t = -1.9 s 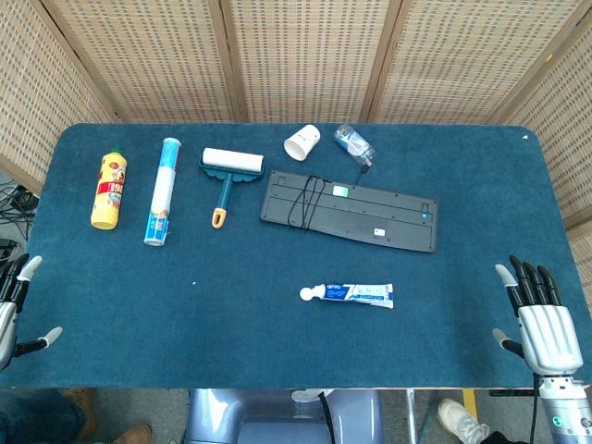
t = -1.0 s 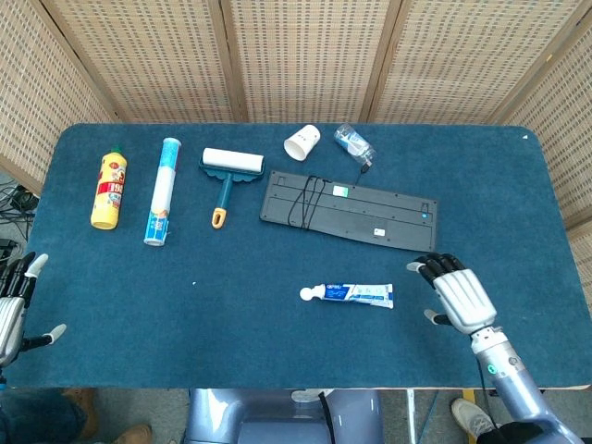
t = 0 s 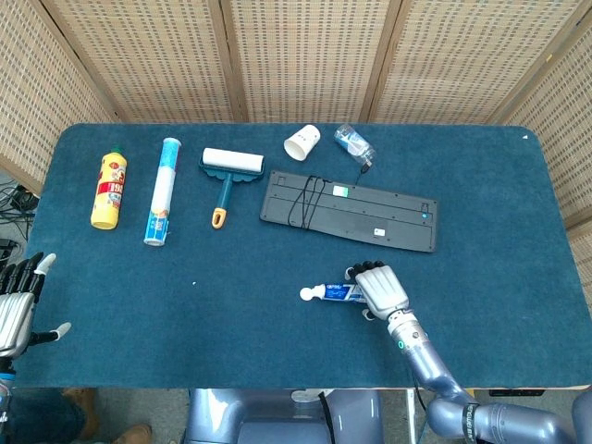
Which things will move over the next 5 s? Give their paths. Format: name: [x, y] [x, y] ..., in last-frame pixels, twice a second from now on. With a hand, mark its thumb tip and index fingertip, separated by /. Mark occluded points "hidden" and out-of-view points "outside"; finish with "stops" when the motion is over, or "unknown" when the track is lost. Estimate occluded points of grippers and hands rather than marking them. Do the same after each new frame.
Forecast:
blue and white toothpaste tube: [349, 294] [349, 294] [347, 293] [343, 289] [337, 256] [314, 247] [294, 237] [283, 230] [272, 231] [263, 242] [262, 250]
left robot hand: [69, 325]/[55, 254] [70, 324]/[56, 254] [71, 324]/[56, 254] [76, 321]/[62, 253] [105, 286]/[89, 226] [91, 216]/[132, 178] [130, 192]/[179, 171] [143, 196]/[194, 174] [155, 197]/[208, 174] [169, 193]/[221, 170] [185, 189]/[232, 168]
right robot hand: [364, 312]/[347, 276] [363, 308]/[349, 277] [360, 304]/[348, 279] [356, 301]/[346, 276] [353, 269]/[344, 245] [332, 261]/[323, 235] [313, 253]/[305, 226] [302, 247]/[295, 219] [292, 248]/[284, 220] [284, 256]/[274, 229] [281, 261]/[268, 236]

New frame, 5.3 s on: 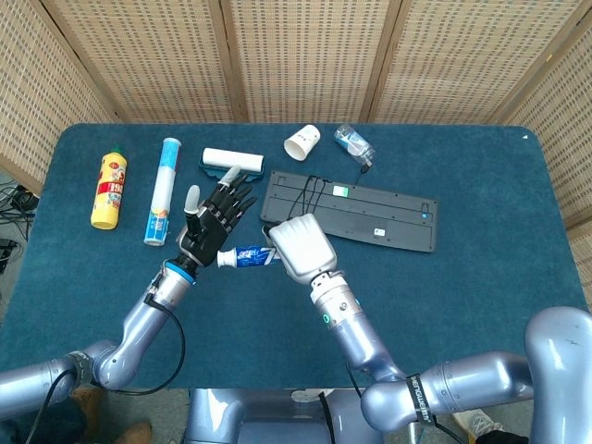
blue and white toothpaste tube: [265, 255] [266, 256] [270, 249] [272, 245] [274, 247] [282, 249] [285, 248] [300, 243] [320, 253] [316, 279] [301, 296]
left robot hand: [195, 186]/[239, 166] [202, 190]/[242, 168] [212, 198]/[240, 167] [218, 201]/[238, 167] [224, 197]/[239, 167] [231, 198]/[245, 169] [230, 196]/[243, 168] [197, 187]/[205, 157] [152, 185]/[144, 143] [138, 204]/[114, 148] [131, 214]/[106, 156]
right robot hand: [280, 262]/[266, 239] [281, 262]/[267, 237] [285, 257]/[272, 228] [286, 254]/[275, 226] [281, 255]/[269, 226] [278, 257]/[265, 228] [282, 256]/[270, 226] [303, 252]/[291, 223] [323, 262]/[312, 235] [314, 284]/[305, 260] [310, 291]/[298, 258]

